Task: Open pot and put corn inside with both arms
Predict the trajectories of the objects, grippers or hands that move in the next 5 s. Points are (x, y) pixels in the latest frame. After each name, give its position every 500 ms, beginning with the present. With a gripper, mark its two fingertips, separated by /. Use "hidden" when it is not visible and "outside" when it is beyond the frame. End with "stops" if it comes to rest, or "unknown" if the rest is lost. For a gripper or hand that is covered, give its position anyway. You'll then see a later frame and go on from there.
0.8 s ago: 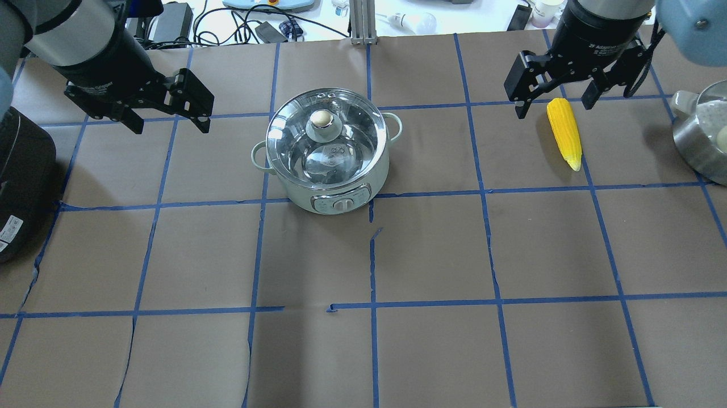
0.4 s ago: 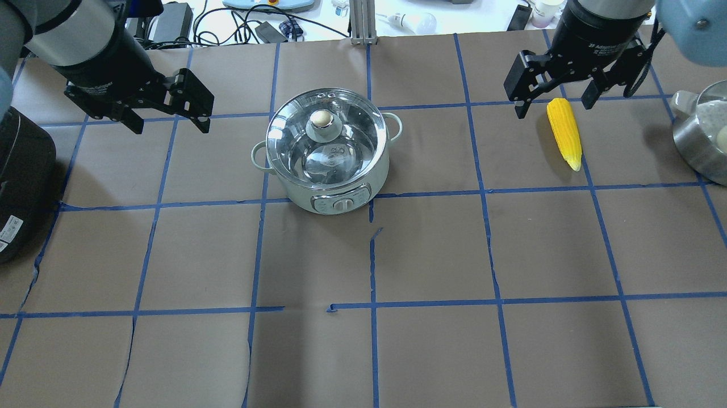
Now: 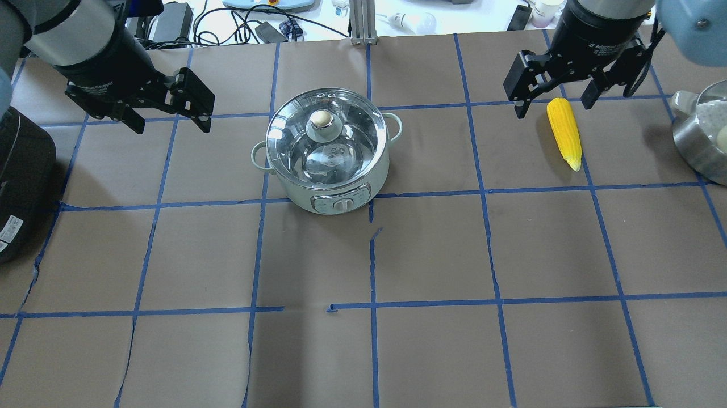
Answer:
glass pot lid: (326, 137) (326, 137) (326, 137) (326, 137) (326, 137) (326, 137) (326, 138) (325, 140) (247, 143) (166, 145) (146, 164)
robot's left gripper: (145, 129)/(206, 127) (151, 127)/(211, 123) (223, 97)/(276, 90) (276, 87)/(325, 79) (294, 107)/(339, 100) (297, 122)/(340, 116) (307, 128)/(334, 124) (308, 121)/(332, 117) (248, 94)/(274, 90) (142, 118)/(167, 113) (120, 164)/(141, 161)
robot's right gripper: (522, 113)/(583, 104) (522, 112)/(583, 104) (522, 113)/(583, 104) (521, 115)/(582, 107) (523, 115)/(584, 107) (524, 115)/(585, 109) (536, 108)/(598, 107) (583, 90)/(639, 91) (573, 102)/(619, 100) (565, 116)/(606, 111) (556, 124)/(595, 120)

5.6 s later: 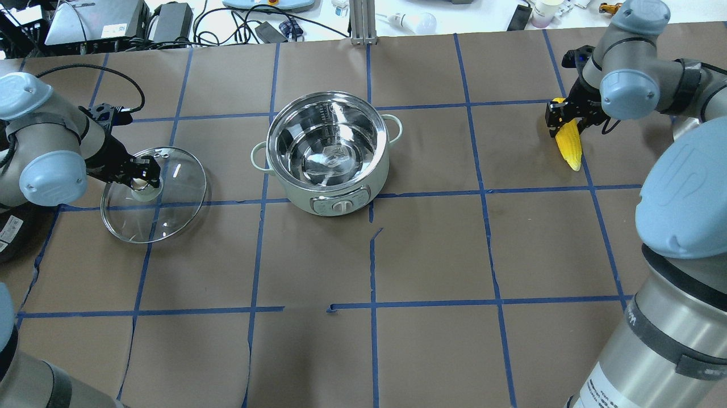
yellow corn cob: (565, 133) (565, 110) (499, 100) (392, 115) (353, 136) (323, 153) (326, 153) (332, 151) stops
robot's left gripper: (136, 186)/(156, 184) (136, 186)/(156, 185) (135, 188)/(155, 187) (126, 187)/(157, 185) (118, 165)/(157, 161) (136, 135)/(183, 127) (128, 138)/(183, 128) (127, 146)/(188, 136) (159, 148)/(222, 138) (171, 148)/(235, 139) (171, 148)/(236, 140)
robot's right gripper: (554, 131)/(580, 130) (561, 108)/(576, 107) (478, 88)/(495, 87) (370, 112)/(387, 112) (326, 136)/(342, 136) (321, 141)/(337, 142) (313, 143)/(347, 143) (326, 115)/(371, 116) (413, 76)/(464, 77) (515, 83)/(574, 83) (524, 111)/(585, 113)

